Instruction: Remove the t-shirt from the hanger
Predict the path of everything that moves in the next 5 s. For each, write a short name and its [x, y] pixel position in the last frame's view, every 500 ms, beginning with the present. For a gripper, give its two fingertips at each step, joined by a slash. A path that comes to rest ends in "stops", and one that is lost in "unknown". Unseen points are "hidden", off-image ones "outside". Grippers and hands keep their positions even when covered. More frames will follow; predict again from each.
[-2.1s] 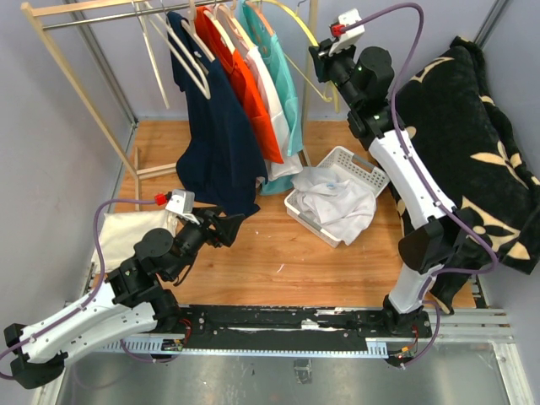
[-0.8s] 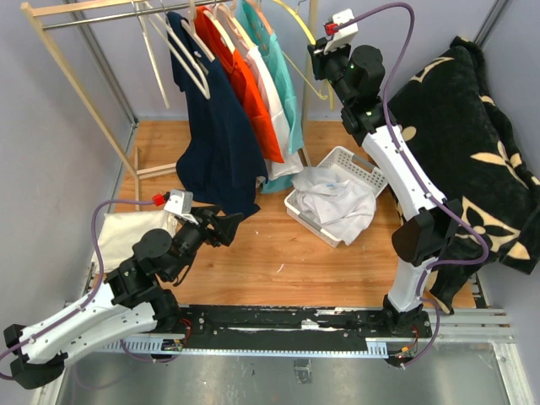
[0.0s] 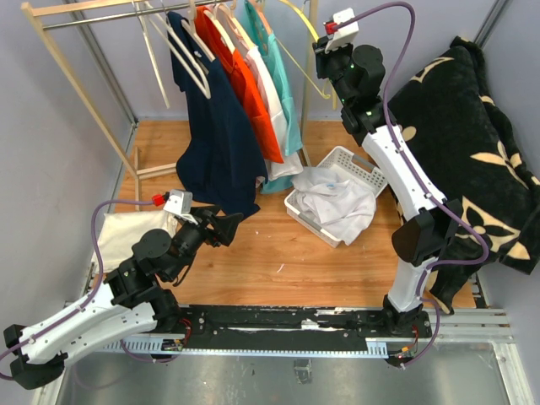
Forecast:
yellow hanger: [299, 45] [294, 48] [290, 51] [293, 50] [297, 50] stops
robot's right gripper: [316, 42]/[319, 40] [310, 42]/[314, 41] [301, 49]/[304, 47] [304, 49]/[309, 47] [318, 49]/[342, 38] [308, 48]/[331, 33] [284, 58]/[304, 45] [280, 57]/[293, 48] [281, 55]/[286, 52] [283, 52]/[287, 51] [288, 51]/[292, 49]

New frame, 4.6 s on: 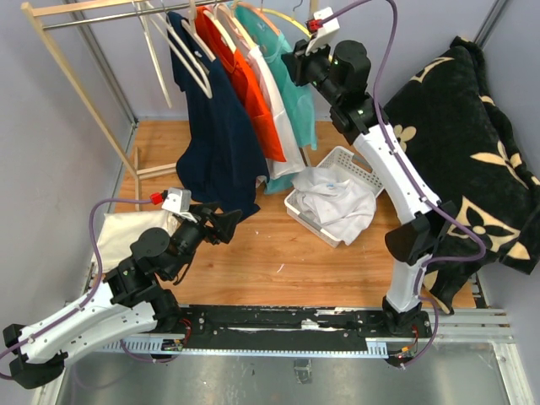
teal t-shirt: [282, 99] [283, 93] [288, 97] [296, 107] [304, 117] [314, 139] [325, 159] [333, 171] [339, 181] [342, 185] [344, 188]
orange hanger with wavy bar: [271, 40] [274, 35] [280, 39] [287, 52] [294, 64] [307, 92] [326, 114] [338, 131] [345, 141] [350, 146] [352, 151]
robot's left gripper: [219, 203]/[241, 209] [222, 202]/[243, 208] [228, 196]/[250, 202] [234, 182]/[257, 187] [232, 170]/[262, 174] [233, 149]/[262, 148] [241, 146]/[271, 147] [249, 146]/[280, 147] [281, 137]/[313, 142] [304, 120]/[335, 127] [325, 116]/[333, 118]
robot's right gripper: [284, 54]/[288, 52] [289, 48]/[293, 47] [301, 58]/[305, 56] [313, 73]/[317, 71] [318, 85]/[322, 83] [325, 108]/[329, 106] [355, 141]/[360, 139] [369, 159]/[373, 157] [372, 169]/[376, 167] [384, 179]/[388, 177] [385, 183]/[389, 180]

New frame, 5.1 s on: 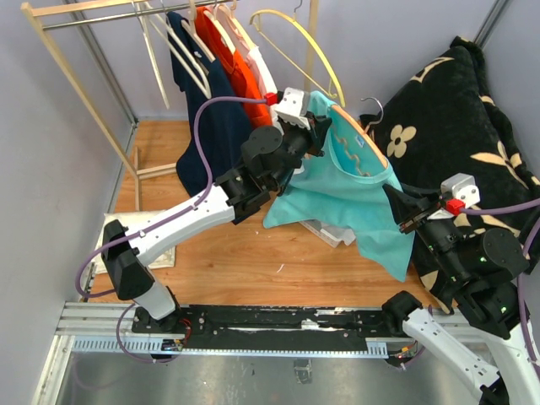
teal t-shirt: [344, 188] [337, 181] [332, 176] [330, 177] [329, 177] [328, 178] [326, 179] [323, 181] [326, 172] [326, 160] [326, 159]
orange hanger with wavy bar: [353, 152] [347, 144] [343, 139] [341, 141] [338, 143] [336, 145] [335, 147] [332, 148] [335, 130] [332, 116] [329, 116]
robot's left gripper: [330, 117]/[331, 117] [349, 128]/[349, 128] [344, 136]/[345, 137] [331, 139]/[344, 153] [316, 114]/[341, 143] [330, 103]/[354, 130] [337, 104]/[351, 118] [348, 114]/[349, 115] [346, 87]/[347, 87] [346, 73]/[347, 74] [343, 73]/[344, 74]
robot's right gripper: [385, 182]/[389, 180] [374, 175]/[378, 173] [373, 169]/[377, 167] [371, 166]/[375, 164] [363, 170]/[367, 168] [361, 172]/[365, 170] [359, 174]/[362, 171] [355, 177]/[365, 171] [357, 190]/[381, 176] [371, 201]/[392, 190] [385, 198]/[392, 195]

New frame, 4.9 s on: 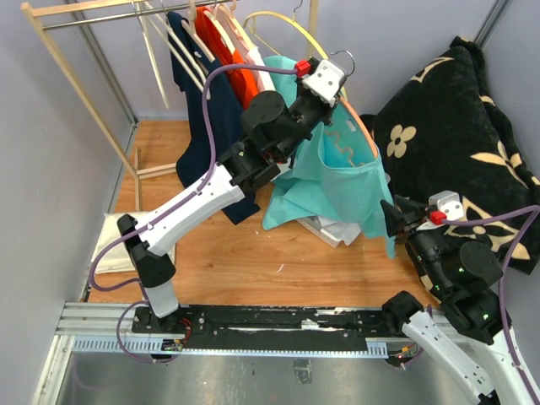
teal t-shirt: [326, 160] [325, 154] [322, 154] [319, 163] [321, 176] [321, 180] [319, 176] [318, 180] stops
orange hanger with wavy bar: [330, 116] [327, 110] [328, 108] [331, 116] [330, 133] [329, 141] [332, 141] [338, 159] [341, 168] [343, 170] [345, 171]
robot's left gripper: [344, 74]/[345, 75] [336, 64]/[337, 64] [331, 52]/[332, 53] [333, 52]/[334, 53] [332, 77]/[333, 78] [330, 89]/[331, 90] [335, 87]/[336, 88] [351, 114]/[352, 114] [358, 123]/[359, 124] stops
robot's right gripper: [383, 198]/[393, 194] [389, 197]/[390, 197] [382, 201]/[382, 201] [372, 203]/[373, 203] [378, 200]/[394, 200] [402, 191]/[432, 192] [408, 185]/[439, 180] [378, 167]/[408, 155] [361, 170]/[386, 158] [358, 171]/[373, 164] [358, 173]/[367, 169]

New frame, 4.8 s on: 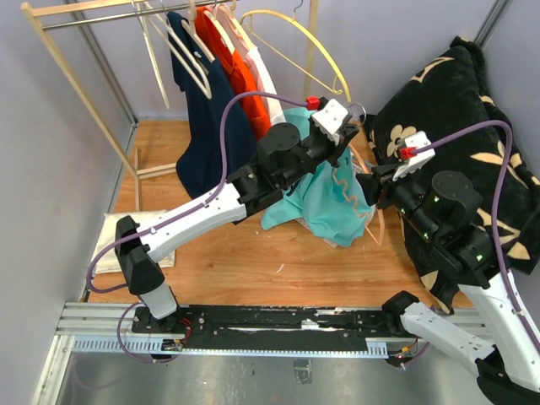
teal t-shirt: [319, 183] [320, 182] [321, 181] [322, 181] [322, 181] [326, 173] [328, 166] [328, 154] [330, 137] [335, 133] [339, 148]
orange hanger with wavy bar: [344, 171] [347, 170] [351, 170] [354, 170] [356, 170] [383, 170] [414, 171] [439, 174] [454, 174] stops
robot's left gripper: [358, 127]/[358, 128] [357, 124]/[358, 125] [337, 112]/[357, 129] [337, 126]/[352, 140] [344, 135]/[345, 136] [336, 92]/[337, 92] [334, 81]/[335, 81] [349, 58]/[350, 59] [360, 29]/[361, 29] [364, 11]/[365, 11] [375, 39]/[375, 40]
robot's right gripper: [357, 173]/[370, 167] [360, 172]/[363, 171] [367, 173]/[370, 172] [371, 173]/[374, 172] [373, 175]/[376, 174] [402, 184]/[405, 183] [433, 199]/[436, 198] [465, 195]/[468, 195] [469, 195]/[473, 195] stops

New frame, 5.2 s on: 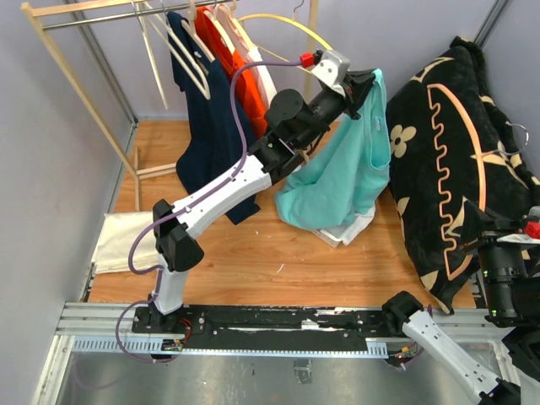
teal t-shirt: [343, 166] [338, 189] [335, 201] [332, 201] [329, 202] stops
orange hanger with wavy bar: [456, 177] [456, 178] [441, 176] [431, 172] [421, 169] [393, 154] [365, 138] [326, 107] [297, 80] [284, 66] [275, 56]
robot's left gripper: [378, 71]/[379, 72] [365, 122]/[366, 122] [352, 161]/[353, 162] [342, 191]/[343, 191] [339, 202]/[340, 202] [328, 174]/[351, 189] [306, 173]/[333, 190] [258, 182]/[286, 194] [227, 192]/[255, 201] [218, 199]/[245, 206] [214, 199]/[241, 206]
robot's right gripper: [469, 199]/[473, 199] [470, 199]/[474, 199] [454, 194]/[457, 194] [440, 190]/[443, 190] [436, 187]/[440, 187] [428, 183]/[432, 183] [391, 160]/[394, 159] [342, 122]/[345, 121] [314, 87]/[316, 86] [298, 73]/[301, 72] [289, 65]/[291, 64]

